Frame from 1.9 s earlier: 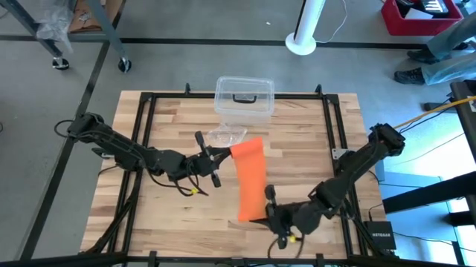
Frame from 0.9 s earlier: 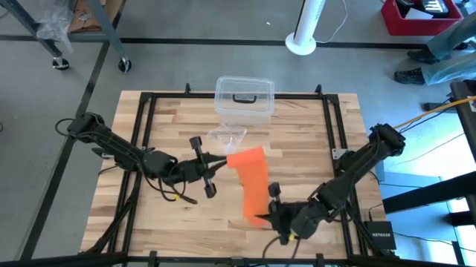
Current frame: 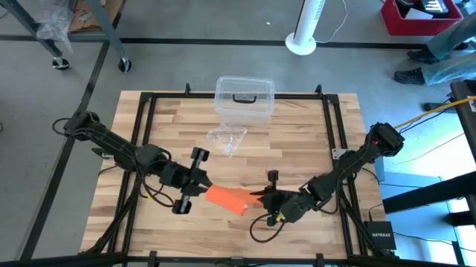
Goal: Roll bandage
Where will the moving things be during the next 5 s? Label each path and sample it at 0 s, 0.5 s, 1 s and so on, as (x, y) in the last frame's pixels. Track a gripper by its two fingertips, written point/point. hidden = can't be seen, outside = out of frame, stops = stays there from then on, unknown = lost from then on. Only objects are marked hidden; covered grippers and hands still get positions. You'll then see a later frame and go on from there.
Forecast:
orange bandage: (232, 199) (239, 193) (245, 188) (250, 181) (249, 171) (248, 161) (248, 163) (249, 160) (250, 156) (249, 158) (248, 162)
robot's left gripper: (216, 190)/(216, 190) (228, 151)/(228, 151) (227, 146)/(227, 147) (234, 155)/(234, 155) (239, 169)/(239, 170) (238, 181)/(238, 181) (238, 176)/(238, 176) (240, 166)/(240, 166) (240, 164)/(240, 164) (237, 161)/(237, 161) (236, 168)/(236, 168)
robot's right gripper: (251, 195)/(251, 194) (249, 210)/(249, 210) (253, 227)/(253, 226) (244, 206)/(244, 205) (242, 148)/(243, 147) (244, 130)/(245, 129) (251, 142)/(251, 141) (257, 150)/(260, 140) (255, 141)/(260, 131) (260, 149)/(266, 141) (262, 155)/(268, 147)

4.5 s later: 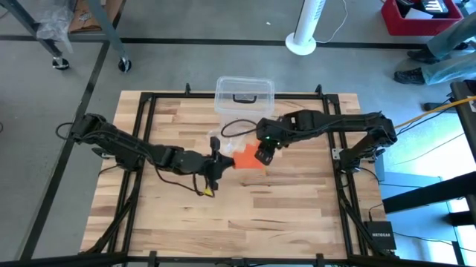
orange bandage: (249, 158) (248, 162) (247, 167) (246, 171) (246, 171) (246, 170) (247, 170) (245, 168) (245, 167) (244, 168) (241, 168)
robot's left gripper: (237, 161)/(237, 161) (236, 168)/(236, 168) (235, 165)/(235, 165) (227, 163)/(227, 163) (228, 163)/(228, 163) (226, 170)/(226, 170) (230, 175)/(230, 175) (236, 163)/(236, 163) (235, 172)/(234, 172) (228, 179)/(228, 179) (222, 175)/(222, 175)
robot's right gripper: (260, 149)/(266, 141) (262, 155)/(268, 147) (277, 165)/(280, 156) (270, 172)/(273, 161) (260, 171)/(264, 159) (257, 162)/(257, 161) (258, 151)/(258, 151) (245, 170)/(246, 169) (249, 158)/(249, 158) (260, 137)/(260, 137) (256, 145)/(256, 144)

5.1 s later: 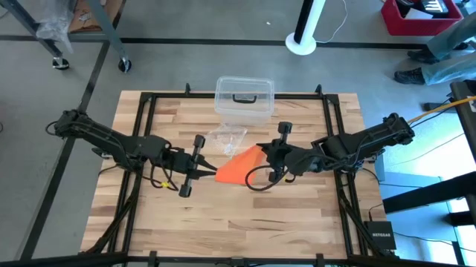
orange bandage: (240, 168) (240, 169) (239, 170) (238, 169) (238, 166) (238, 167) (237, 168) (239, 175) (242, 179) (240, 174) (236, 165)
robot's left gripper: (221, 174)/(221, 174) (223, 164)/(223, 164) (227, 162)/(227, 162) (227, 162)/(227, 162) (227, 162)/(227, 162) (227, 162)/(227, 162) (226, 162)/(226, 162) (223, 163)/(223, 164) (228, 156)/(228, 156) stops
robot's right gripper: (257, 145)/(257, 144) (247, 159)/(247, 158) (246, 166)/(248, 158) (250, 171)/(252, 158) (248, 175)/(249, 163) (237, 174)/(240, 162) (239, 173)/(239, 172) (247, 190)/(247, 190) (245, 200)/(245, 200) (250, 217)/(250, 217) (248, 197)/(248, 196)

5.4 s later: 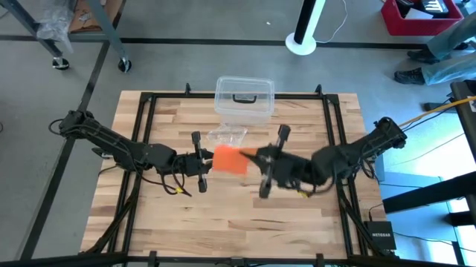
orange bandage: (233, 159) (233, 146) (234, 148) (234, 144) (242, 151) (239, 158) (237, 162) (238, 171) (242, 176) (249, 174) (252, 171)
robot's left gripper: (228, 157)/(228, 158) (228, 161)/(228, 161) (228, 162)/(228, 162) (229, 151)/(229, 151) (230, 163)/(230, 163) (227, 165)/(227, 165) (225, 167)/(225, 167) (225, 168)/(225, 168) (230, 171)/(230, 171) (238, 169)/(238, 169) (239, 168)/(239, 168)
robot's right gripper: (240, 152)/(240, 151) (236, 115)/(237, 114) (239, 130)/(243, 123) (240, 135)/(246, 125) (250, 133)/(256, 123) (247, 130)/(254, 121) (247, 127)/(255, 118) (251, 136)/(257, 126) (268, 169)/(272, 156) (264, 183)/(268, 171) (262, 180)/(265, 169)

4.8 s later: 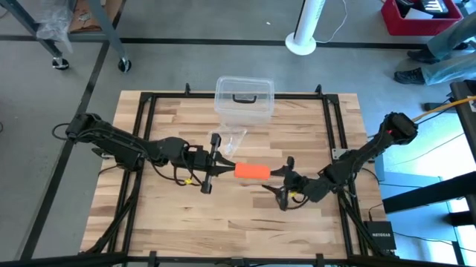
robot's left gripper: (239, 168)/(239, 168) (239, 168)/(239, 168) (238, 168)/(238, 168) (231, 163)/(231, 164) (236, 150)/(236, 150) (236, 155)/(236, 155) (241, 162)/(241, 162) (239, 179)/(239, 179) (237, 184)/(237, 184) (239, 180)/(239, 180) (240, 176)/(240, 176)
robot's right gripper: (262, 185)/(264, 173) (256, 184)/(258, 173) (252, 180)/(253, 178) (254, 184)/(254, 184) (256, 203)/(256, 202) (260, 217)/(260, 217) (257, 211)/(257, 210) (253, 164)/(253, 164) (250, 154)/(250, 153) (252, 163)/(255, 149) (279, 161)/(282, 146)

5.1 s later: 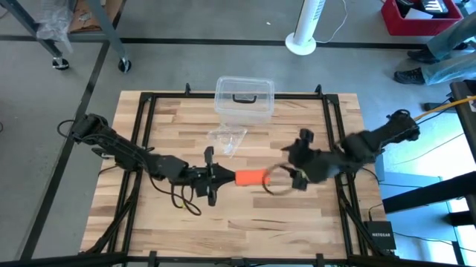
orange bandage: (252, 177) (252, 176) (252, 176) (252, 174) (252, 173) (252, 174) (252, 175) (252, 170) (252, 161) (253, 154) (254, 159)
robot's left gripper: (239, 176)/(239, 177) (238, 176)/(238, 176) (238, 177)/(238, 177) (235, 184)/(235, 185) (238, 169)/(238, 169) (238, 169)/(238, 170) (239, 171)/(239, 171) (239, 171)/(239, 172) (241, 167)/(241, 167) (243, 160)/(243, 160) (243, 160)/(243, 160)
robot's right gripper: (279, 165)/(282, 150) (264, 179)/(267, 164) (259, 179)/(260, 171) (259, 172)/(259, 171) (260, 181)/(260, 181) (262, 195)/(262, 194) (261, 188)/(261, 187) (260, 175)/(260, 172) (256, 164)/(259, 153) (256, 153)/(260, 144) (256, 152)/(261, 143)

